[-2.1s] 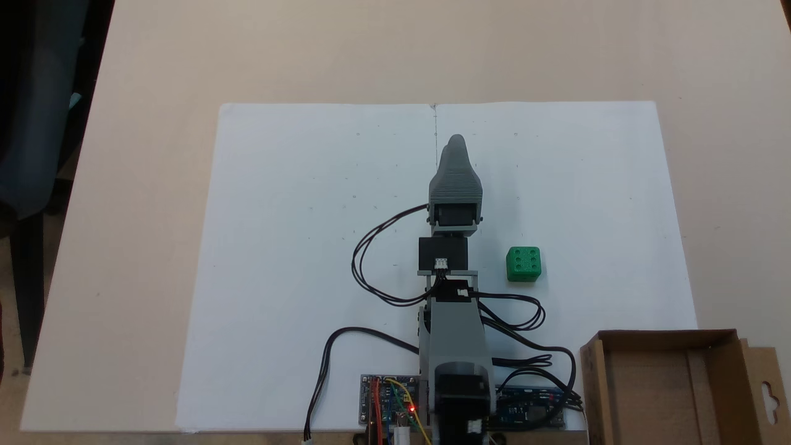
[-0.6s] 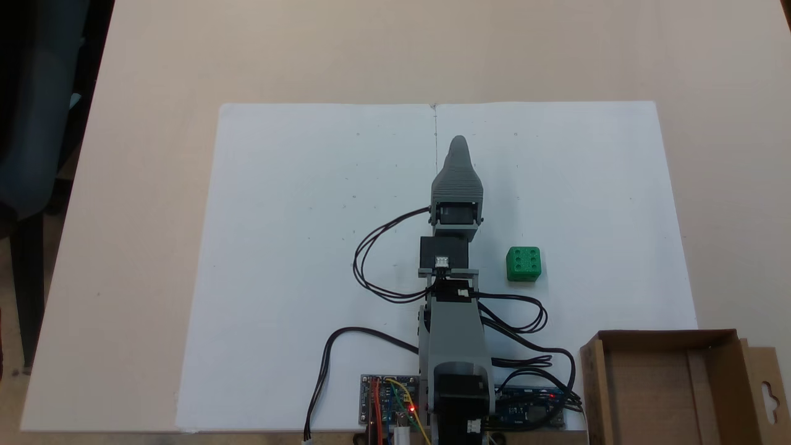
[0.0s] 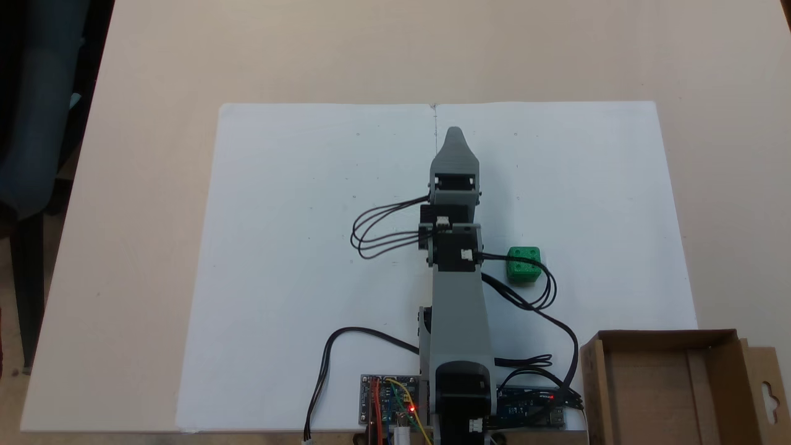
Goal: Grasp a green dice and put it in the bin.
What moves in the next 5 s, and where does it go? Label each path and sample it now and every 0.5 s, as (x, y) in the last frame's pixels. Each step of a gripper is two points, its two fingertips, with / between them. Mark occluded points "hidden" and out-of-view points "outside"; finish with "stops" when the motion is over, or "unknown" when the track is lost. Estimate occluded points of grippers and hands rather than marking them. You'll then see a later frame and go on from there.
grey robot gripper: (455, 127)/(454, 136) (469, 145)/(468, 156) (486, 177)/(483, 193) (507, 207)/(499, 227) (518, 224)/(504, 248) (528, 241)/(508, 269) (522, 252)/(502, 281) (528, 249)/(506, 280) stops

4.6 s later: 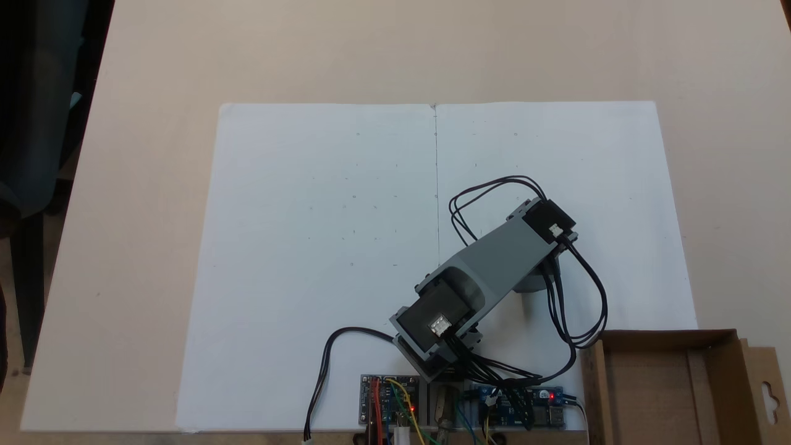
grey robot gripper: (533, 248)/(510, 278) (531, 251)/(510, 279) (531, 253)/(510, 279) (533, 253)/(513, 276) (533, 254)/(513, 274) (559, 232)/(538, 251) (647, 189)/(620, 211) (733, 282)/(700, 292) (746, 286)/(713, 294) (743, 259)/(712, 269) (739, 232)/(711, 245)

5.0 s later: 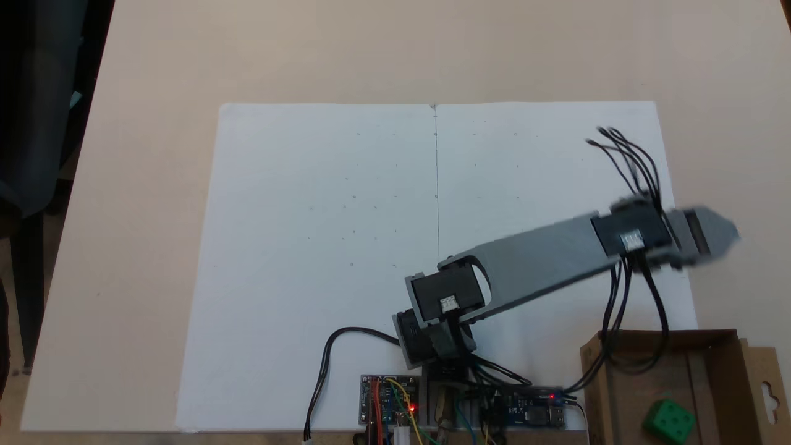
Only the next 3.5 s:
grey robot gripper: (739, 232)/(711, 245) (558, 77)/(548, 101) (499, 82)/(494, 103) (470, 128)/(467, 141) (452, 151)/(451, 160) (452, 141)/(451, 149) stops

